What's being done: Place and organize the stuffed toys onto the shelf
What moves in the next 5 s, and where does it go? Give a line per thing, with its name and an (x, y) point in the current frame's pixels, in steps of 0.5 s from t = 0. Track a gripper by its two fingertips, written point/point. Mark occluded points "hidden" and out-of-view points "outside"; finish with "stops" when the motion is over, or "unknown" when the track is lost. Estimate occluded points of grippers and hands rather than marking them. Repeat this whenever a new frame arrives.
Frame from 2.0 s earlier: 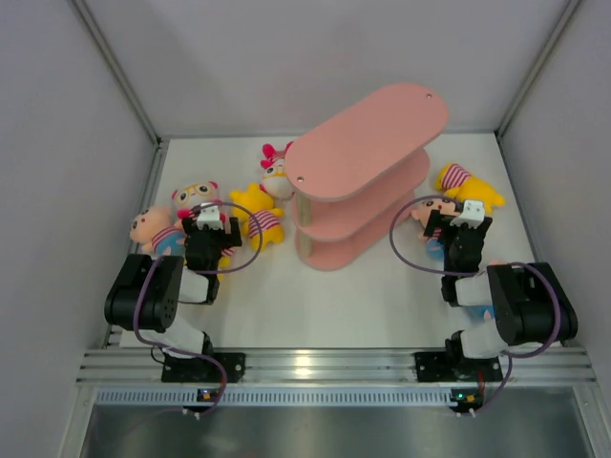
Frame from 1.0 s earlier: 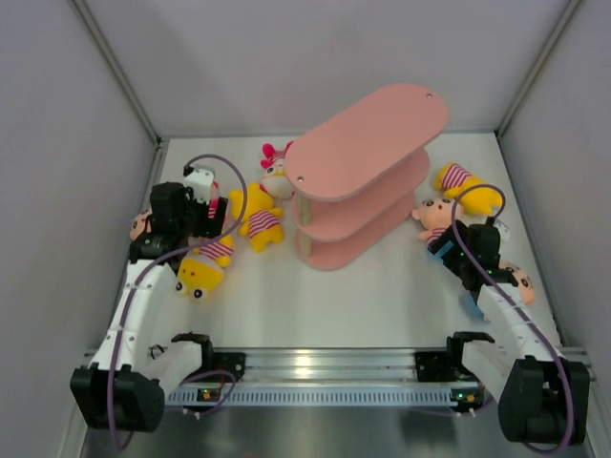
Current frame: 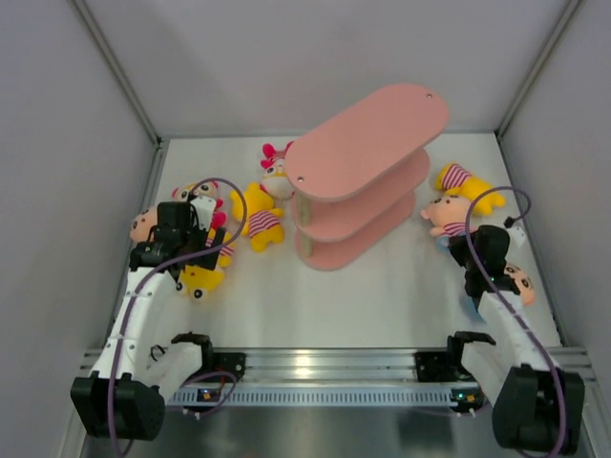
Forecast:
boy doll in striped shirt and blue shorts: (450, 222) (458, 147) (427, 103) (398, 101) stops
boy doll in striped shirt and blue shorts: (500, 291) (500, 291) (500, 291) (500, 291) (500, 291) (500, 291) (500, 291) (502, 251) (486, 185) (489, 120) (447, 67)
robot's left gripper: (177, 247)/(210, 257) (177, 247)/(211, 257) (177, 247)/(210, 257) (177, 247)/(210, 257) (179, 247)/(212, 257) (180, 247)/(214, 257) (180, 248)/(214, 259) (177, 227)/(212, 239) (191, 207)/(225, 227) (196, 201)/(229, 224) (202, 193)/(234, 214)
robot's right gripper: (453, 239)/(454, 240) (477, 167)/(478, 168) (454, 129)/(454, 129) (419, 119)/(425, 125) (431, 131)/(455, 144) (482, 222)/(508, 251) (508, 268)/(523, 302) (514, 244)/(515, 246) (499, 169)/(501, 169) (501, 107)/(502, 106) (418, 57)/(419, 57)

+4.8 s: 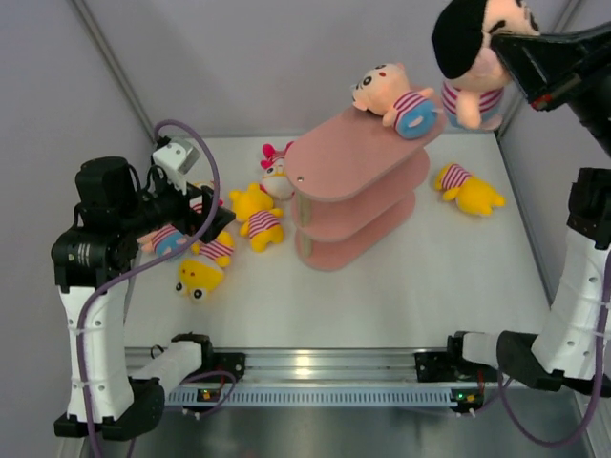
boy doll in striped shirt and blue shorts: (479, 53) (377, 97) (360, 117) (361, 125) (362, 129) stops
boy doll in striped shirt and blue shorts: (158, 233) (158, 233) (158, 233) (158, 233) (158, 233) (158, 233) (158, 233) (156, 229) (163, 208) (181, 209) (191, 215)
robot's left gripper: (202, 192)/(233, 214) (199, 202)/(231, 224) (204, 207)/(234, 228) (203, 210)/(234, 231) (195, 213)/(227, 230) (128, 215)/(161, 220) (124, 226)/(152, 232) (148, 237)/(148, 237) (141, 211)/(141, 211) (169, 219)/(169, 219) (179, 223)/(179, 223)
robot's right gripper: (488, 36)/(489, 35) (353, 80)/(355, 80) (354, 104)/(356, 104) (346, 107)/(360, 106) (341, 113)/(376, 108) (351, 120)/(389, 109) (336, 134)/(372, 118) (344, 147)/(380, 129) (321, 165)/(353, 139) (216, 257)/(235, 213) (199, 241)/(226, 202)

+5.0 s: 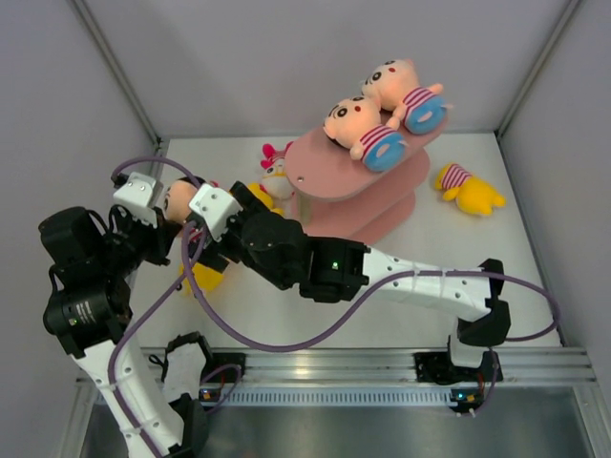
boy doll in striped shirt and blue shorts: (192, 216) (195, 218) (248, 179) (289, 160) (315, 148) stops
robot's left gripper: (179, 223)/(179, 223) (179, 224)/(183, 225) (162, 216)/(204, 233) (163, 217)/(204, 234) (163, 218)/(203, 234) (163, 219)/(204, 235) (164, 219)/(205, 235) (166, 221)/(205, 236) (166, 221)/(206, 236) (169, 226)/(207, 240) (170, 235)/(206, 246)
robot's right gripper: (198, 238)/(225, 202) (212, 224)/(213, 223) (260, 181)/(261, 180) (322, 140)/(323, 139) (338, 145)/(339, 144) (338, 145)/(343, 143) (339, 146)/(360, 131) (314, 189)/(338, 160) (327, 170)/(344, 155) (360, 152)/(403, 127) (501, 98)/(549, 112)

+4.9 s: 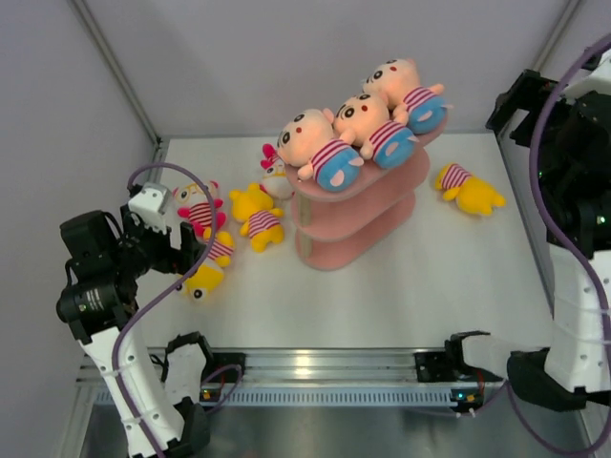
yellow frog plush in striped shirt: (470, 190) (469, 190) (468, 190) (461, 163) (451, 183) (391, 240) (312, 274) (248, 260) (235, 260) (243, 246) (251, 246)
robot's left gripper: (170, 234)/(206, 245) (174, 246)/(207, 257) (180, 243)/(209, 252) (184, 249)/(212, 255) (189, 245)/(217, 253) (192, 241)/(220, 250) (194, 241)/(223, 251) (202, 237)/(230, 254) (218, 243)/(224, 247) (225, 242)/(225, 242) (232, 244)/(232, 244)
robot's right gripper: (498, 96)/(549, 109) (481, 173)/(503, 196) (479, 196)/(488, 208) (492, 173)/(493, 173) (486, 179)/(488, 179) (426, 232)/(427, 231) (322, 266)/(322, 265) (257, 243)/(258, 241) (234, 255)/(235, 254) (251, 305)/(255, 257) (284, 309)/(293, 261)

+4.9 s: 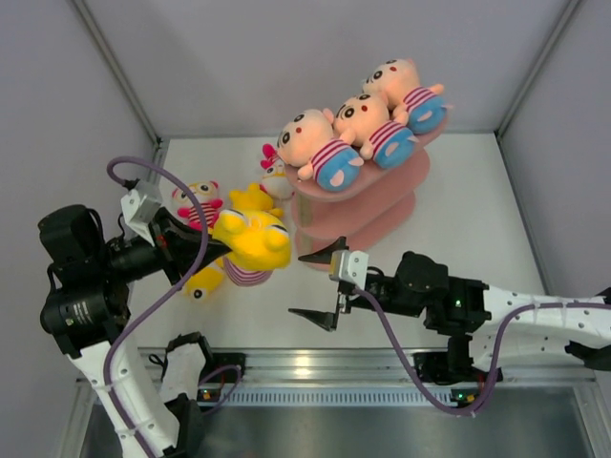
yellow frog plush in striped shirt: (251, 245) (252, 249) (254, 253) (255, 253) (263, 248) (303, 246) (353, 232) (359, 216) (351, 211) (351, 206) (350, 205)
robot's left gripper: (231, 242)/(231, 242) (235, 253)/(235, 253) (235, 253)/(235, 253) (235, 253)/(235, 253) (229, 244)/(231, 246) (191, 232)/(216, 243) stops
robot's right gripper: (289, 308)/(298, 260) (267, 312)/(274, 264) (255, 297)/(264, 254) (257, 286)/(264, 245) (265, 269)/(266, 267) (327, 280)/(328, 278) (390, 251)/(391, 250) (378, 229)/(379, 227) (375, 223)/(376, 220) (369, 219)/(373, 211) (363, 227)/(374, 209)

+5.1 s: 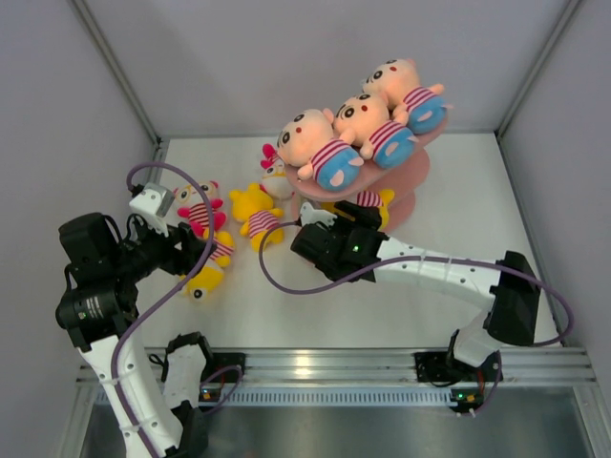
yellow frog plush in striped shirt: (350, 205) (351, 206) (352, 208) (352, 210) (352, 211) (352, 211) (352, 212) (352, 212) (390, 184) (398, 169) (395, 160)
robot's left gripper: (189, 232)/(215, 243) (189, 232)/(216, 243) (189, 232)/(216, 243) (190, 232)/(216, 243) (190, 232)/(216, 243) (190, 232)/(216, 243) (190, 233)/(217, 245) (190, 234)/(216, 246) (187, 239)/(213, 248) (188, 251)/(211, 256) (210, 244)/(231, 253)
robot's right gripper: (361, 229)/(374, 208) (356, 235)/(373, 211) (358, 238)/(377, 214) (361, 237)/(380, 213) (346, 252)/(368, 225) (393, 233)/(425, 217) (381, 215)/(406, 201) (385, 207)/(388, 206) (422, 187)/(423, 187) (420, 172)/(421, 173) (414, 162)/(428, 176)

